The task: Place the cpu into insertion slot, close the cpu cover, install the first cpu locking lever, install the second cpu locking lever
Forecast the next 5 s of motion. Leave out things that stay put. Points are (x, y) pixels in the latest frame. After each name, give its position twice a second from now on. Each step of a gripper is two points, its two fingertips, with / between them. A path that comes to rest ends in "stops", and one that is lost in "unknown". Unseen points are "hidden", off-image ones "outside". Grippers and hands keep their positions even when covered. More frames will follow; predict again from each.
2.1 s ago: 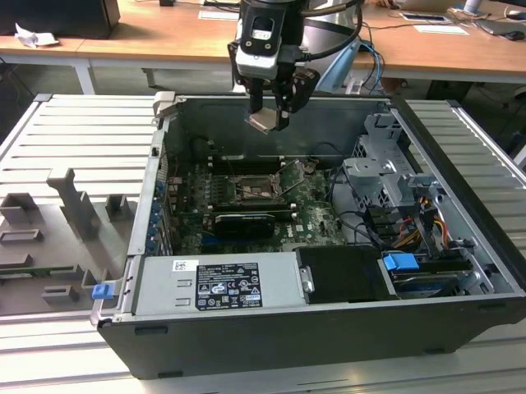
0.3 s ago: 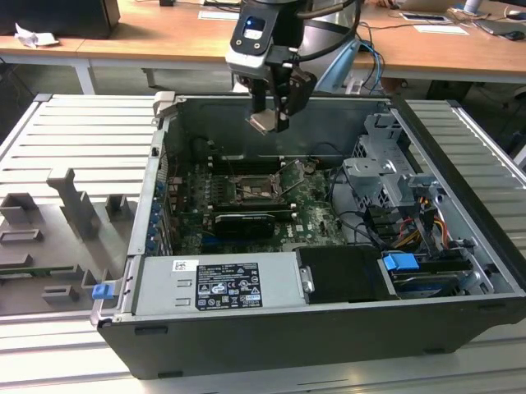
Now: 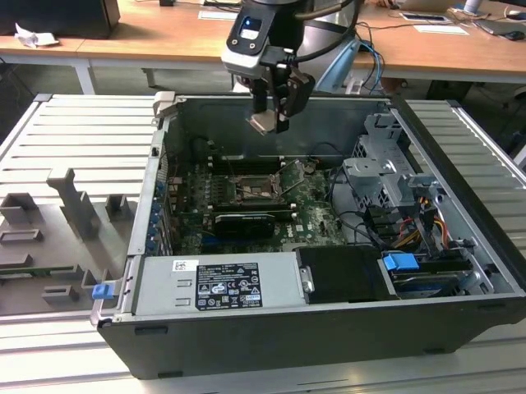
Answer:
silver square CPU chip: (265, 121) (265, 122) (266, 124) (266, 126) (266, 128) (266, 131) (265, 132) (265, 134) (264, 136) (264, 141) (264, 147)
gripper: (279, 133)/(262, 118) (279, 135)/(263, 119) (278, 136)/(263, 120) (278, 139)/(263, 123) (278, 141)/(263, 125) (277, 143)/(263, 127) (277, 143)/(263, 127) (277, 146)/(263, 130) (275, 149)/(263, 132) (274, 152)/(263, 136) (273, 158)/(263, 141)

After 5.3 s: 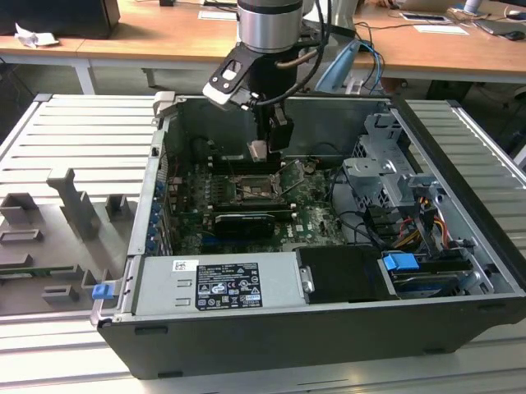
silver square CPU chip: (264, 150) (264, 156) (264, 160) (263, 163) (262, 166) (260, 169) (259, 172) (258, 176) (257, 180) stops
gripper: (272, 163)/(264, 145) (271, 169)/(266, 151) (270, 173)/(265, 155) (269, 176)/(265, 158) (268, 180)/(264, 162) (267, 183)/(263, 165) (264, 186)/(262, 169) (263, 190)/(261, 172) (263, 192)/(260, 175) stops

